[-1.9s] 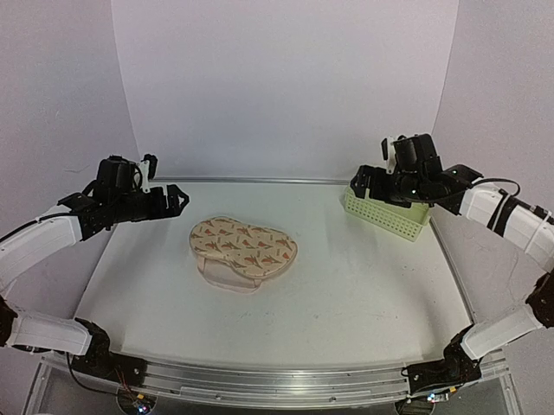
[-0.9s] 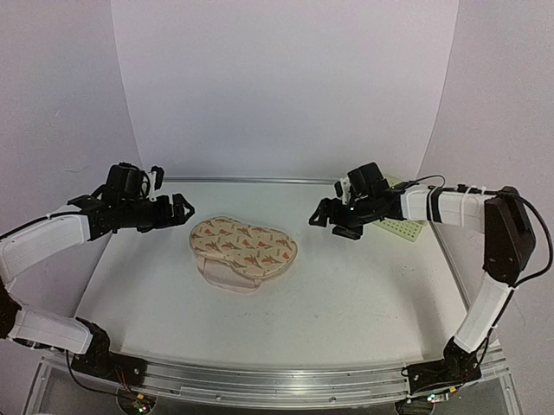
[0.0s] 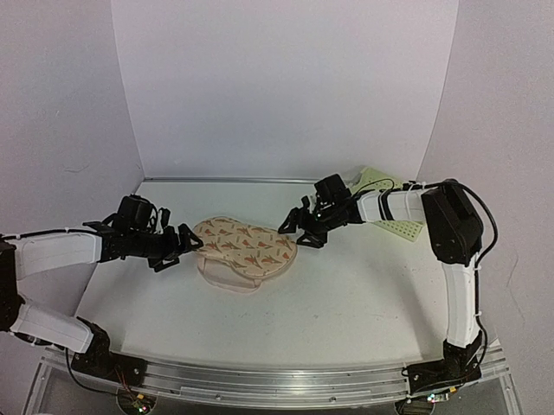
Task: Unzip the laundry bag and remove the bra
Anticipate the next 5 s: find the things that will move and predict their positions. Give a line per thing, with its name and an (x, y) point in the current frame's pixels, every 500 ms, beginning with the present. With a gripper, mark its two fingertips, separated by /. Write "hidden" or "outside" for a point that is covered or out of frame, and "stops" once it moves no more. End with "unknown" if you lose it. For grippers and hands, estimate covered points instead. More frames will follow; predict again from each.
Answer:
beige floral laundry bag: (242, 251) (242, 251) (241, 251) (256, 247) (258, 246) (257, 245) (256, 243) (260, 245) (267, 245) (277, 246) (280, 252)
robot's left gripper: (178, 259)/(201, 244) (182, 263)/(204, 245) (186, 265)/(207, 247) (203, 272)/(224, 253) (243, 271)/(264, 253) (256, 272)/(273, 249) (261, 281)/(272, 254) (265, 287)/(273, 261) (272, 277)/(276, 263) (274, 271)/(274, 270) (268, 272)/(268, 271)
robot's right gripper: (280, 231)/(298, 242) (280, 238)/(289, 244) (289, 246)/(289, 246) (306, 236)/(306, 237) (300, 237)/(300, 238) (299, 236)/(300, 237) (299, 235)/(299, 236) (302, 236)/(302, 236) (309, 241)/(309, 242) (318, 249)/(318, 249) (325, 247)/(341, 259)

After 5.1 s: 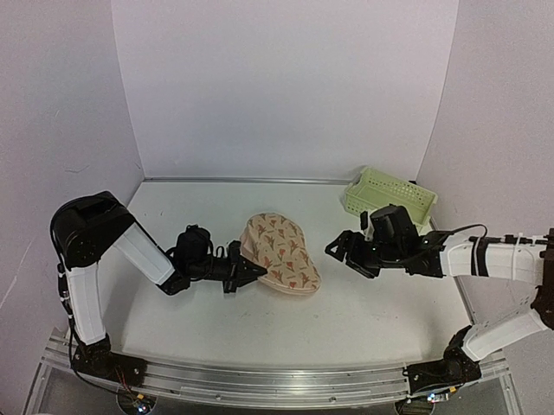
beige floral laundry bag: (280, 254) (287, 275) (288, 287) (288, 290) (289, 292) (292, 281) (285, 270) (254, 260) (235, 259) (240, 260) (253, 262)
robot's left gripper: (266, 273)/(266, 272) (264, 287)/(264, 286) (260, 296)/(260, 296) (259, 298)/(259, 298) (259, 300)/(259, 300) (242, 277)/(253, 264) (216, 259)/(234, 245) (213, 261)/(228, 243) (230, 267)/(243, 245) (231, 281)/(246, 261) (237, 278)/(252, 262)
robot's right gripper: (328, 248)/(348, 261) (312, 242)/(337, 250) (298, 238)/(321, 242) (296, 253)/(314, 256) (307, 259)/(308, 259) (326, 244)/(327, 244) (330, 240)/(331, 241) (294, 230)/(295, 231) (278, 231)/(279, 232) (286, 245)/(287, 246) (298, 252)/(305, 260)

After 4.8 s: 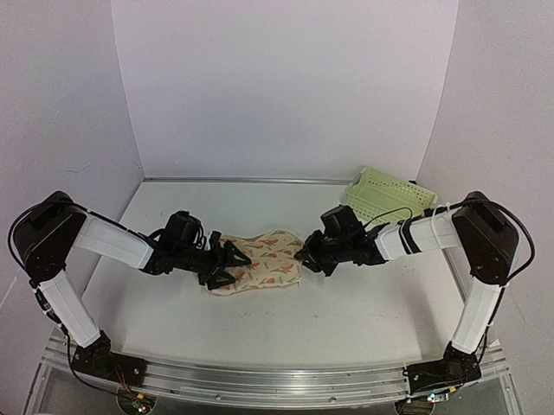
beige floral laundry bag: (251, 263) (257, 261) (257, 260) (258, 260) (272, 262) (281, 262) (281, 262) (282, 262) (282, 261) (280, 258) (269, 250)
robot's left gripper: (235, 279)/(250, 262) (239, 276)/(257, 263) (236, 270)/(256, 265) (227, 265)/(249, 264) (235, 257)/(257, 257) (242, 251)/(265, 243) (243, 276)/(262, 257) (258, 286)/(274, 266) (266, 288)/(279, 270) (278, 276)/(281, 272) (268, 268)/(269, 267)
robot's right gripper: (297, 255)/(300, 259) (308, 246)/(322, 256) (291, 225)/(304, 227) (279, 252)/(282, 252) (300, 275)/(300, 275) (307, 274)/(307, 274) (308, 273)/(308, 273) (310, 272)/(310, 272) (310, 272)/(310, 272) (310, 272)/(310, 272) (308, 256)/(315, 258)

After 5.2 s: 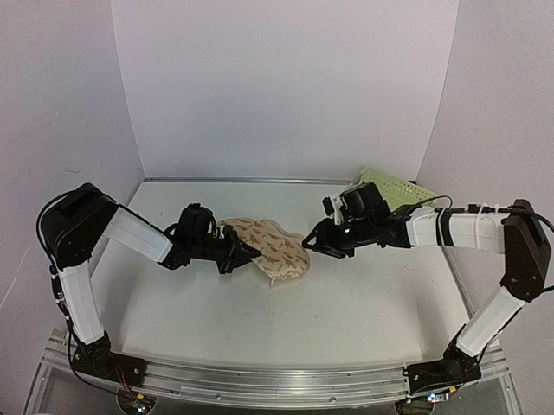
beige floral laundry bag: (265, 247) (257, 239) (255, 238) (255, 239) (255, 239) (255, 238) (257, 238) (264, 243) (270, 246) (273, 248) (272, 253)
robot's left gripper: (260, 256)/(260, 255) (243, 238)/(243, 236) (238, 238)/(239, 236) (238, 237)/(238, 236) (238, 237)/(238, 236) (238, 237)/(238, 236) (239, 238)/(239, 236) (244, 242)/(244, 240) (251, 244)/(251, 243) (256, 246)/(257, 244) (256, 250)/(257, 248)
robot's right gripper: (303, 244)/(313, 248) (274, 248)/(289, 250) (256, 252)/(273, 252) (253, 263)/(268, 263) (253, 257)/(265, 258) (259, 258)/(260, 258) (265, 259)/(265, 259) (268, 270)/(268, 270) (280, 276)/(280, 276) (296, 279)/(296, 279) (304, 283)/(306, 282)

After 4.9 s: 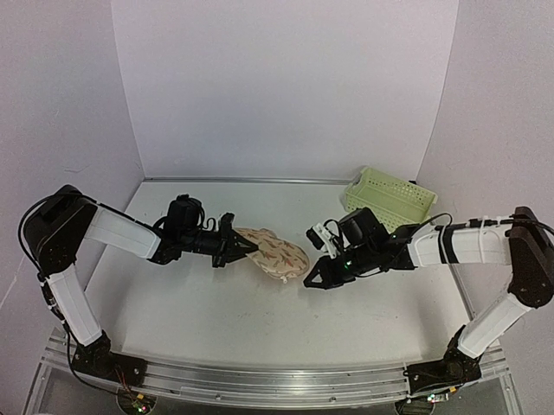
robot's right gripper: (306, 283)/(306, 283) (290, 278)/(301, 276) (280, 278)/(291, 278) (275, 279)/(286, 280) (274, 274)/(284, 275) (277, 270)/(287, 270) (281, 271)/(287, 272) (283, 270)/(285, 271) (285, 270)/(285, 270) (296, 272)/(296, 272) (313, 273)/(313, 273)

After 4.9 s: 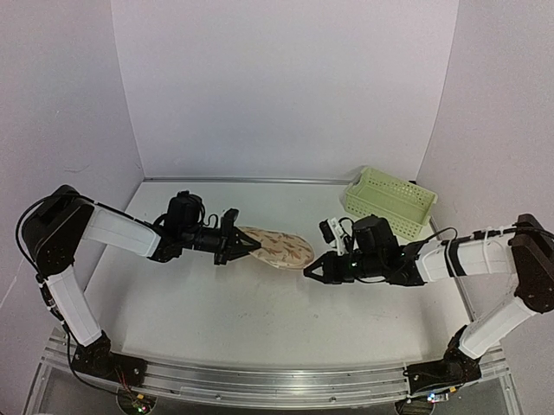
beige floral laundry bag: (276, 248) (283, 254) (288, 256) (281, 253) (263, 248) (248, 243) (245, 241) (243, 240) (249, 244) (262, 249) (273, 250)
robot's left gripper: (259, 247)/(260, 246) (261, 252)/(261, 251) (272, 252)/(274, 249) (261, 258)/(266, 250) (236, 267)/(248, 256) (222, 263)/(238, 249) (224, 279)/(238, 261) (227, 281)/(239, 265) (232, 278)/(235, 274) (237, 275)/(237, 274) (242, 271)/(242, 270)
robot's right gripper: (307, 271)/(307, 271) (320, 275)/(320, 275) (318, 288)/(319, 288) (306, 286)/(306, 286) (285, 279)/(285, 279) (261, 278)/(261, 278) (249, 271)/(249, 271) (247, 277)/(247, 277) (254, 294)/(254, 294) (265, 295)/(265, 295) (294, 286)/(294, 286)

